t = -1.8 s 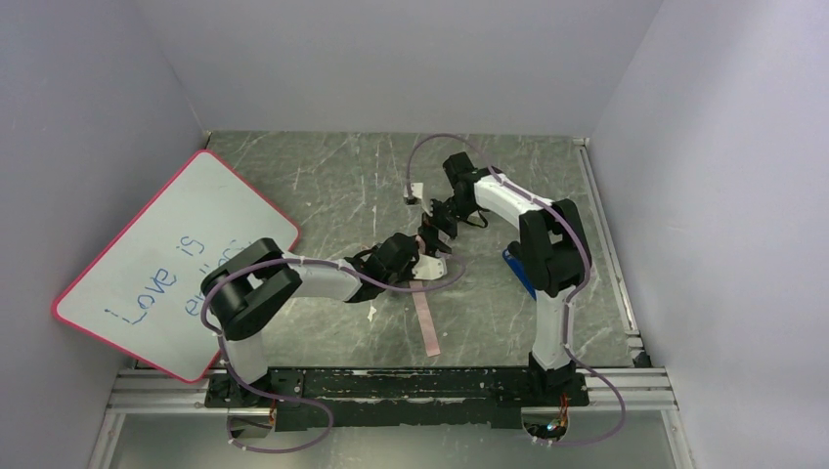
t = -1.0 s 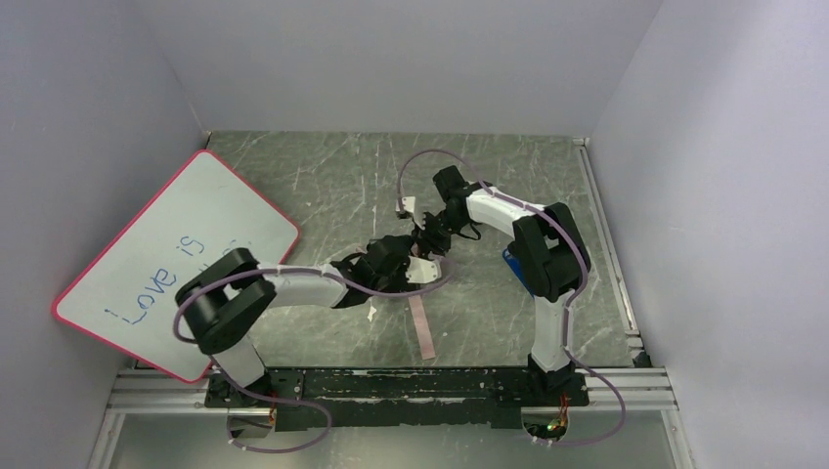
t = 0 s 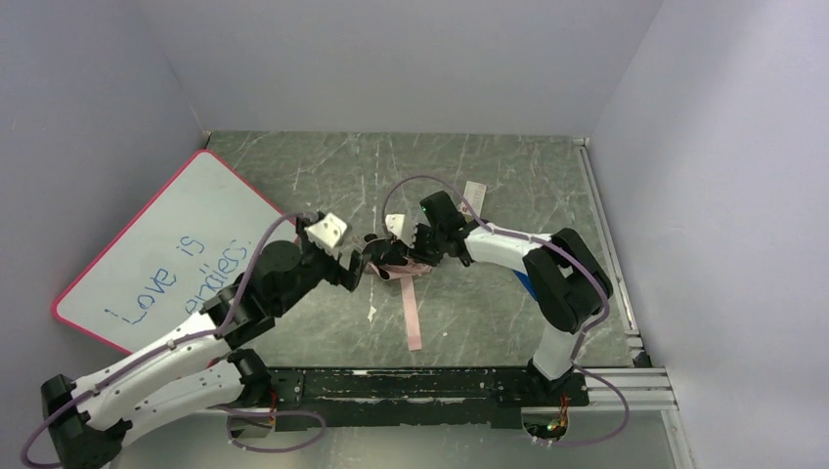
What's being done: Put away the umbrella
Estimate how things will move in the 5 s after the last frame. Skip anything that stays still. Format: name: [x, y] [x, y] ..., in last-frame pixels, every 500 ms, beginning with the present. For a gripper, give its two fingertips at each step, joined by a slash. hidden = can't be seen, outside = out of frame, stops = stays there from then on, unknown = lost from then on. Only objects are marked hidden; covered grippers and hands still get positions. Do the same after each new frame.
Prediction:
robot's left gripper: [335, 228]/[368, 252] [313, 196]/[349, 206] [349, 210]/[373, 234] [377, 234]/[383, 262] [387, 231]/[389, 258] [390, 253]/[389, 275] [391, 266]/[391, 270] [393, 266]/[393, 274] [393, 265]/[393, 273] [396, 259]/[396, 269] [399, 250]/[400, 260]
robot's right gripper: [416, 259]/[419, 248] [415, 262]/[418, 251] [415, 265]/[417, 254] [415, 269]/[416, 259] [415, 270]/[416, 259] [415, 270]/[416, 260] [415, 271]/[416, 260] [421, 290]/[425, 265] [421, 281]/[442, 258] [446, 256]/[473, 254] [473, 226]/[498, 233]

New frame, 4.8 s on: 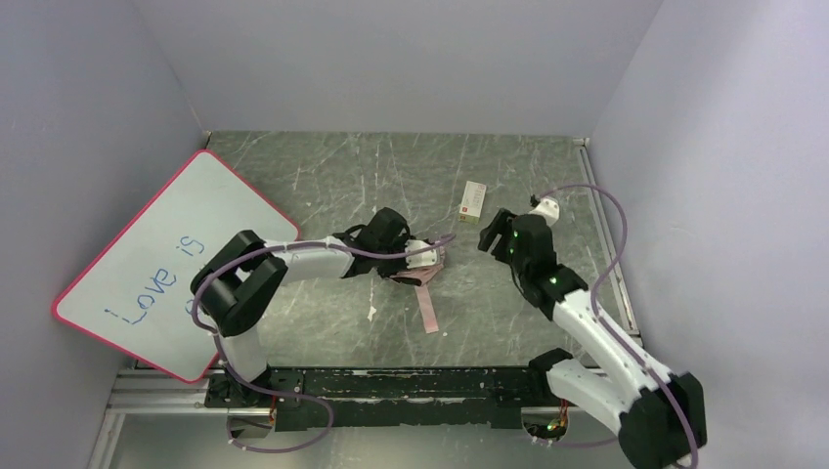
robot's left gripper: [398, 252]/[399, 262] [400, 250]/[401, 259] [401, 251]/[402, 260] [401, 252]/[402, 260] [402, 252]/[403, 261] [402, 252]/[403, 263] [387, 239]/[403, 272] [320, 203]/[354, 225] [358, 188]/[382, 217] [394, 214]/[401, 244] [407, 235]/[407, 262]
robot's right gripper: [483, 232]/[508, 241] [446, 208]/[471, 203] [431, 226]/[435, 202] [428, 258]/[426, 236] [426, 260]/[423, 238] [425, 256]/[425, 251] [425, 255]/[426, 250] [424, 260]/[426, 254] [424, 263]/[425, 257] [425, 266]/[425, 260] [427, 268]/[428, 263]

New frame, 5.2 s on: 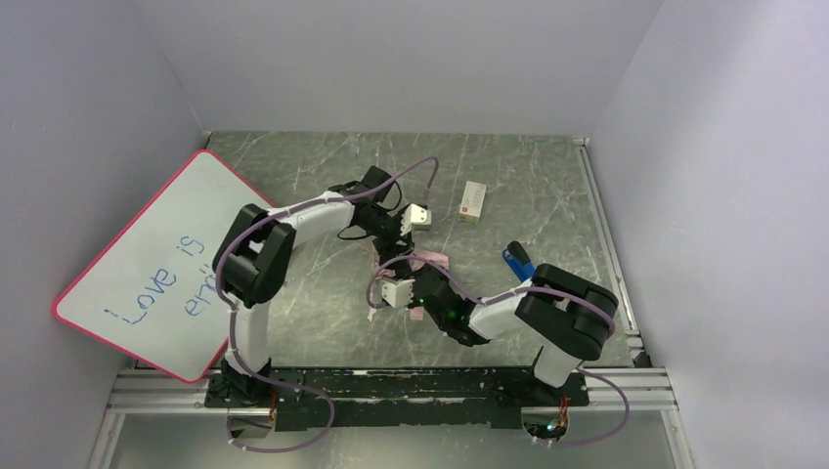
robot's left gripper: [413, 245]/[411, 271] [411, 259]/[409, 279] [411, 266]/[410, 276] [411, 266]/[410, 277] [409, 264]/[408, 277] [410, 255]/[410, 269] stops
robot's right gripper: [428, 269]/[428, 263] [427, 270]/[428, 265] [429, 277]/[430, 263] [424, 277]/[437, 255] [451, 264]/[472, 254] [453, 276]/[477, 273] [470, 276]/[493, 277] [487, 243]/[513, 250] [435, 225]/[453, 210] [422, 255]/[423, 233] [427, 265]/[430, 243]

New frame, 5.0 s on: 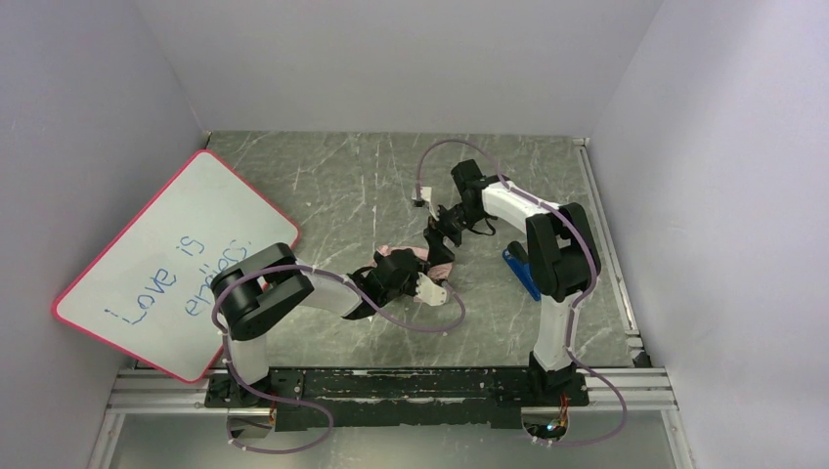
robot's left gripper: [410, 254]/[409, 266] [410, 254]/[409, 266] [408, 243]/[405, 274] [371, 230]/[384, 260] [362, 195]/[379, 222] [393, 206]/[393, 232] [402, 235]/[398, 260] [402, 240]/[399, 262] [402, 243]/[400, 264] stops
robot's right gripper: [427, 265]/[430, 243] [429, 272]/[431, 255] [429, 269]/[430, 260] [429, 267]/[431, 256] [428, 268]/[430, 255] [424, 261]/[426, 249] stops

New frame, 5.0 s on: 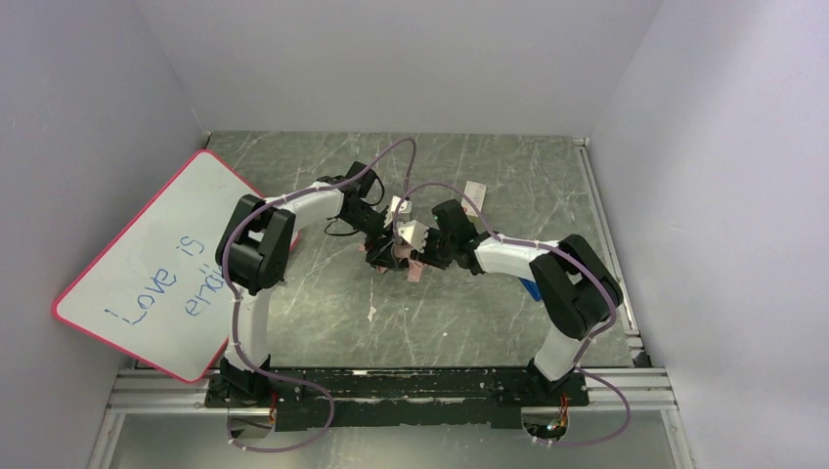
robot's right gripper: [425, 259]/[428, 247] [425, 260]/[427, 248] [424, 260]/[425, 248] [424, 259]/[425, 247] [423, 259]/[425, 248] [423, 260]/[425, 248] [423, 260]/[425, 248] [423, 266]/[426, 246] [425, 269]/[433, 248] [425, 272]/[440, 264] [409, 285]/[433, 283]

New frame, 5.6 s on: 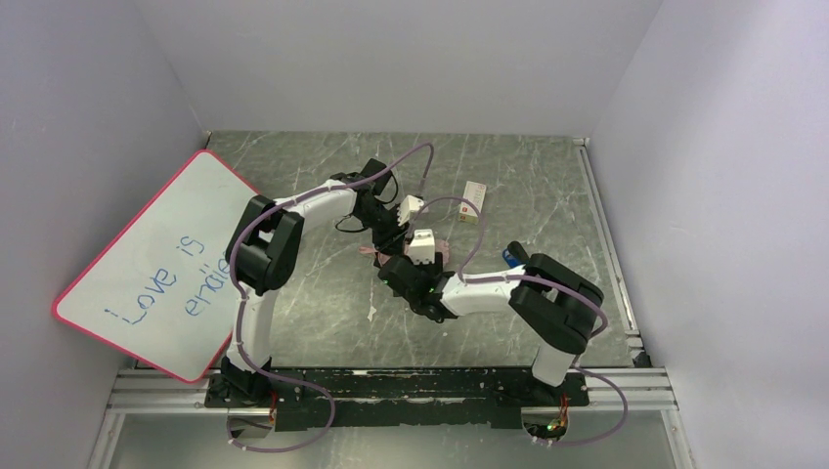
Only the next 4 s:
pink and black folded umbrella: [409, 254] [409, 254] [409, 254] [410, 254] [412, 255] [418, 261] [424, 268] stops
robot's left gripper: [403, 255]/[403, 263] [403, 255]/[403, 263] [403, 255]/[403, 263] [403, 255]/[404, 263] [408, 259]/[409, 267] [409, 261]/[411, 268] [415, 270]/[417, 277] stops
robot's right gripper: [403, 278]/[428, 277] [406, 273]/[427, 273] [413, 269]/[425, 269] [419, 268]/[421, 268] [424, 276]/[424, 276] [431, 291]/[431, 291] [437, 298]/[437, 298] [437, 294]/[437, 294] [434, 283]/[434, 283]

